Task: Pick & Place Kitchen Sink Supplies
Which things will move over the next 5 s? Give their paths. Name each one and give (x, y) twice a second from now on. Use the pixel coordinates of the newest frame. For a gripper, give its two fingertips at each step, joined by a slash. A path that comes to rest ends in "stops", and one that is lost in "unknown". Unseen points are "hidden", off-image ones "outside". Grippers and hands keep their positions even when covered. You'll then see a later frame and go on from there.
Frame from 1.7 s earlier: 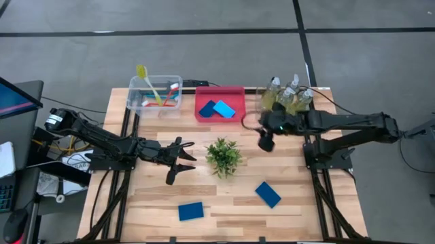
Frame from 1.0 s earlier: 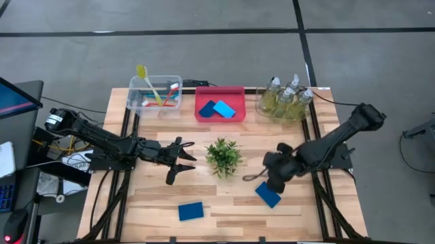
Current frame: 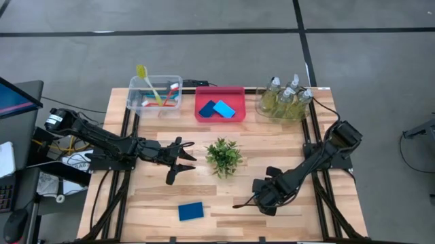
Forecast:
right gripper: (264, 188)/(262, 199) (263, 187)/(262, 198) (261, 187)/(262, 197) (260, 187)/(261, 196) (261, 185)/(260, 195) (260, 185)/(258, 194) (259, 185)/(257, 193) (258, 186)/(256, 192) (258, 186)/(256, 192) (259, 186)/(258, 191) (259, 186)/(259, 190)

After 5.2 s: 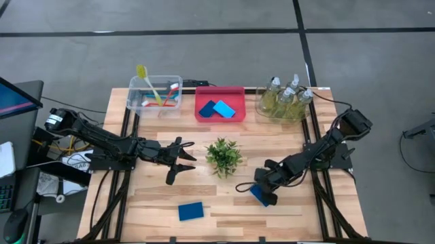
blue sponge: (262, 195) (254, 198) (234, 195) (218, 153) (220, 108) (226, 103) (231, 109) stops
left gripper: (197, 160)/(196, 167) (197, 160)/(196, 167) (197, 160)/(196, 167) (197, 160)/(196, 167) (197, 160)/(196, 167) (197, 160)/(196, 167) (197, 160)/(196, 167) (197, 160)/(196, 167) (195, 162)/(194, 169) (193, 169)/(192, 176) (192, 179)/(191, 186)
right gripper: (259, 186)/(260, 190) (251, 190)/(252, 193) (233, 187)/(234, 190) (217, 147)/(216, 151) (222, 104)/(220, 107) (227, 97)/(225, 101) (232, 99)/(228, 104) (234, 99)/(228, 106) (222, 98)/(216, 108) (227, 114)/(221, 123) (235, 133)/(231, 141)

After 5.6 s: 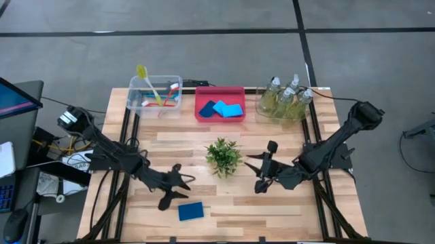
blue sponge: (191, 211) (191, 211) (191, 211) (190, 209) (188, 199) (188, 195) (188, 195) (189, 195) (189, 194) (190, 191) (191, 182)
left gripper: (191, 190)/(189, 197) (194, 195)/(194, 203) (191, 199)/(190, 206) (191, 199)/(190, 205) (189, 190)/(188, 195) (191, 180)/(190, 185) (193, 183)/(191, 188) (193, 184)/(192, 188) (193, 184)/(192, 187) (193, 182)/(192, 185) (193, 173)/(193, 175)
right gripper: (246, 156)/(244, 163) (243, 165)/(241, 173) (240, 167)/(239, 175) (240, 167)/(239, 175) (240, 167)/(239, 174) (240, 167)/(239, 174) (240, 167)/(239, 174) (240, 167)/(239, 174) (240, 167)/(239, 174) (240, 166)/(238, 173) (239, 163)/(237, 169)

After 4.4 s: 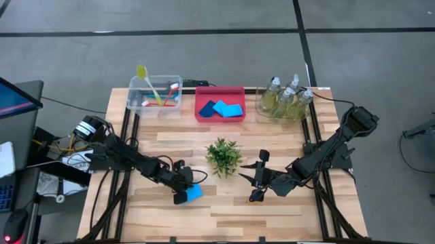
blue sponge: (190, 193) (191, 184) (192, 167) (194, 119) (200, 95) (204, 92) (205, 92) (209, 98) (214, 105) stops
left gripper: (193, 184)/(192, 186) (193, 175)/(193, 177) (193, 158)/(192, 160) (189, 112)/(189, 114) (195, 88)/(196, 90) (199, 83)/(200, 86) (201, 81)/(202, 87) (201, 85)/(203, 91) (202, 91)/(205, 96) (181, 121)/(181, 127) (171, 136)/(171, 142)
right gripper: (240, 167)/(239, 174) (239, 163)/(237, 170) (238, 161)/(236, 167) stops

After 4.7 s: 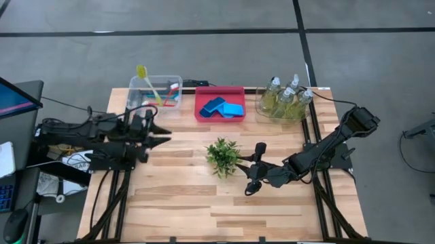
left gripper: (172, 132)/(172, 139) (171, 138)/(171, 144) (170, 144)/(169, 150) (170, 148)/(169, 153) stops
right gripper: (237, 157)/(235, 164) (237, 159)/(235, 166) (237, 161)/(236, 168) (237, 162)/(236, 169) (237, 163)/(236, 170) (246, 168)/(247, 176) (268, 169)/(271, 176) (283, 160)/(286, 168) (284, 163)/(288, 170) (284, 164)/(288, 171) (278, 162)/(281, 168)

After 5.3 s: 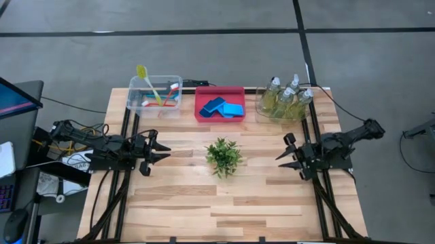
right gripper: (275, 160)/(277, 166) (272, 154)/(274, 160) (271, 148)/(272, 155) stops

